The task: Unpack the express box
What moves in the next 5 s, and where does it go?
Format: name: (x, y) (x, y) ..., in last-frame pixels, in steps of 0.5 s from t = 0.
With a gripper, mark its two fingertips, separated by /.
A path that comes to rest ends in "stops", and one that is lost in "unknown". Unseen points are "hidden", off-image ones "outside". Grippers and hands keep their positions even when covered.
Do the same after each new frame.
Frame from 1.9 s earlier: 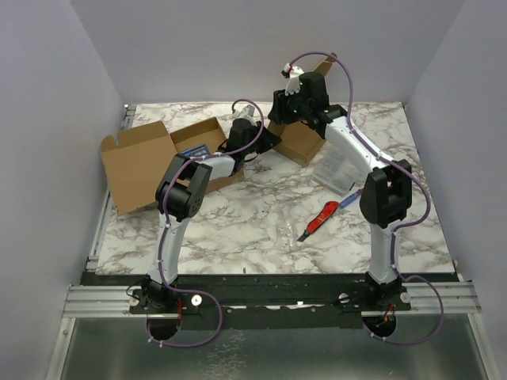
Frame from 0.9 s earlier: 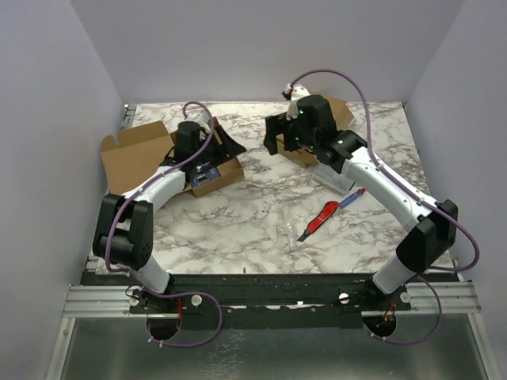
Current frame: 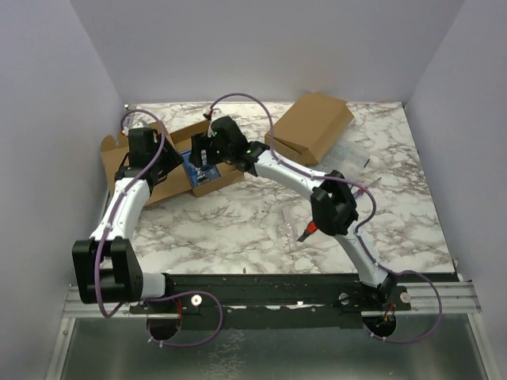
cardboard mailer box: (310, 129) (310, 129) (310, 129) (310, 129) (310, 129) (310, 129) (310, 129) (308, 129) (306, 128) (305, 127) (299, 130)
blue blister pack: (200, 167) (198, 167) (196, 166) (198, 152) (229, 182) (247, 222) (246, 226) stops
left gripper: (183, 160)/(163, 135) (175, 164)/(158, 140) (172, 166)/(155, 142) (171, 166)/(154, 142) (177, 161)/(157, 136) (194, 157)/(171, 132) (200, 157)/(176, 132) (201, 157)/(176, 132) (202, 157)/(177, 132) stops
right gripper: (193, 165)/(209, 165) (183, 164)/(198, 176) (182, 164)/(195, 180) (189, 153)/(200, 167) (220, 182)/(231, 195) (244, 216)/(256, 217) (294, 171)/(309, 181) (312, 147)/(324, 162) (308, 143)/(319, 157) (312, 135)/(321, 144) (310, 130)/(318, 135)

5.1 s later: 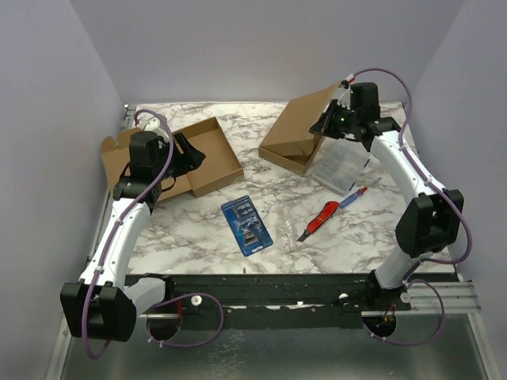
cardboard mailer box: (298, 131) (280, 140) (272, 139) (261, 126) (274, 126) (277, 130) (277, 133) (282, 129) (295, 121) (286, 128) (280, 139)
left gripper: (206, 157)/(181, 132) (207, 157)/(183, 133) (205, 153)/(179, 129) (202, 153)/(178, 130) (203, 154)/(179, 130) (212, 157)/(189, 132) (238, 157)/(220, 134) (273, 152)/(260, 133) (277, 160)/(261, 136) (248, 152)/(222, 126) (245, 144)/(214, 115)
right gripper: (310, 130)/(317, 133) (299, 135)/(304, 139) (261, 132)/(272, 136) (244, 133)/(251, 138) (251, 150)/(260, 156) (256, 147)/(265, 153) (258, 146)/(267, 152) (265, 145)/(273, 151) (268, 147)/(278, 152) (258, 156)/(272, 154) (278, 141)/(296, 139)

